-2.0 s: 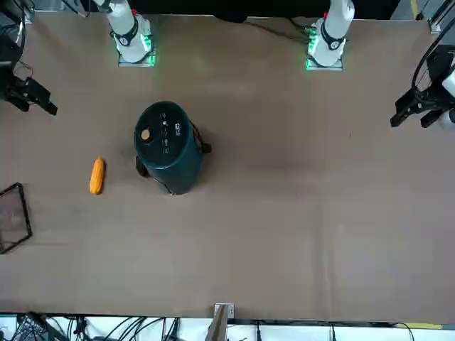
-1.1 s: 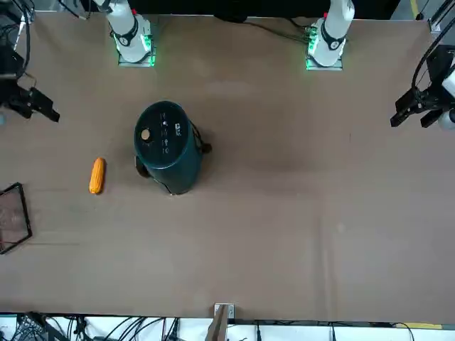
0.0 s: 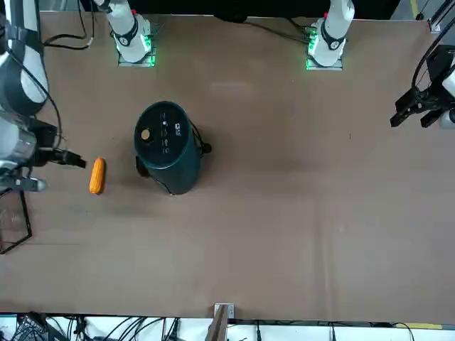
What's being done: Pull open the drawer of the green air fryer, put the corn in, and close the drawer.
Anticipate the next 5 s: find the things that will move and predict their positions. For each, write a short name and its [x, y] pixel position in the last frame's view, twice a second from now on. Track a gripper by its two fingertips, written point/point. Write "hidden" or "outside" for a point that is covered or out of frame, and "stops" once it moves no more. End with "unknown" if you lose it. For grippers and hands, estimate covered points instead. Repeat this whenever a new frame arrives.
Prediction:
green air fryer drawer: [164, 166] [164, 166] [164, 166] [164, 166] [164, 166] [164, 166] [164, 166] [164, 166] [163, 166] [157, 167] [148, 170]
left gripper: [85, 166]/[82, 161] [109, 176]/[100, 169] [112, 181]/[103, 158] [122, 175]/[117, 150] [129, 172]/[124, 147] [136, 172]/[132, 147] [141, 172]/[138, 149] [145, 171]/[143, 152] [143, 170]/[143, 161] [139, 172]/[138, 165] [126, 175]/[126, 167]

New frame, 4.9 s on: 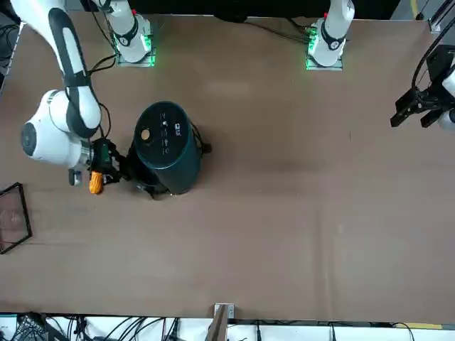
green air fryer drawer: [149, 169] [143, 171] stops
left gripper: [128, 174]/[127, 166] [122, 178]/[121, 169] [119, 178]/[118, 169] [115, 180]/[114, 162] [106, 180]/[100, 158] [92, 177]/[86, 168] [86, 174]/[81, 169] [85, 172]/[81, 167] [95, 174]/[91, 170] [103, 176]/[99, 173] [107, 177]/[103, 174]

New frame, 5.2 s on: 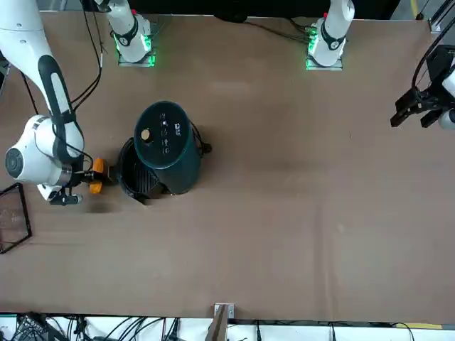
orange corn cob: [97, 175] [96, 175] [105, 167] [125, 163] [134, 163] [152, 175] [154, 175] [147, 170] [139, 166] stops
left gripper: [106, 177]/[103, 175] [104, 177]/[102, 174] [114, 170]/[111, 168] [132, 166]/[130, 164] [134, 164]/[131, 163] [124, 166]/[118, 163] [110, 176]/[97, 164] [100, 180]/[91, 157] [101, 178]/[95, 154] [104, 184]/[100, 159] [112, 187]/[108, 163]

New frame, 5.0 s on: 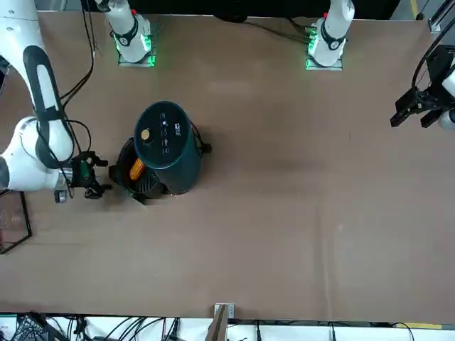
orange corn cob: [139, 166] [139, 166] [139, 166] [140, 165] [143, 163] [146, 162] [148, 162] [149, 162] [151, 162] [151, 162] hidden
green air fryer drawer: [140, 172] [140, 172] [140, 172] [142, 171] [145, 170] [149, 169] [151, 169] [152, 169] stops
left gripper: [112, 187]/[108, 163] [117, 187]/[113, 163] [117, 183]/[116, 167] [118, 178]/[117, 169] [121, 177]/[120, 168] [127, 175]/[125, 166] [128, 175]/[127, 167] [129, 175]/[128, 167] [132, 175]/[130, 166] stops

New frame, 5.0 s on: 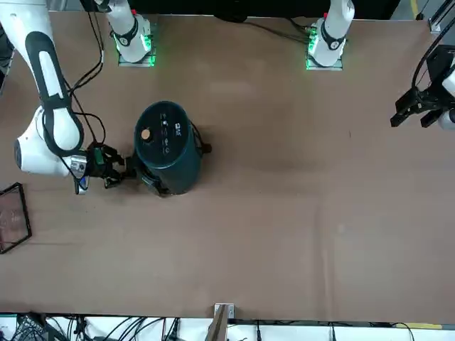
left gripper: [132, 173]/[130, 163] [131, 171]/[130, 161] [132, 172]/[132, 162] [134, 173]/[133, 163] [134, 172]/[132, 162] [133, 172]/[132, 162] [133, 172]/[132, 162] [137, 172]/[136, 163] [141, 173]/[140, 163] [143, 173]/[141, 163] [141, 177]/[138, 161]

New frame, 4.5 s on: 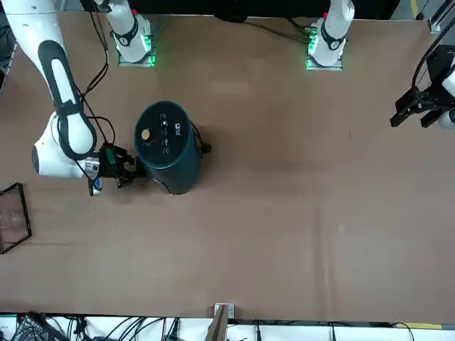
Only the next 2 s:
left gripper: [143, 173]/[141, 163] [141, 177]/[138, 161] [140, 182]/[135, 160] [121, 173]/[111, 155] [106, 167]/[93, 151]

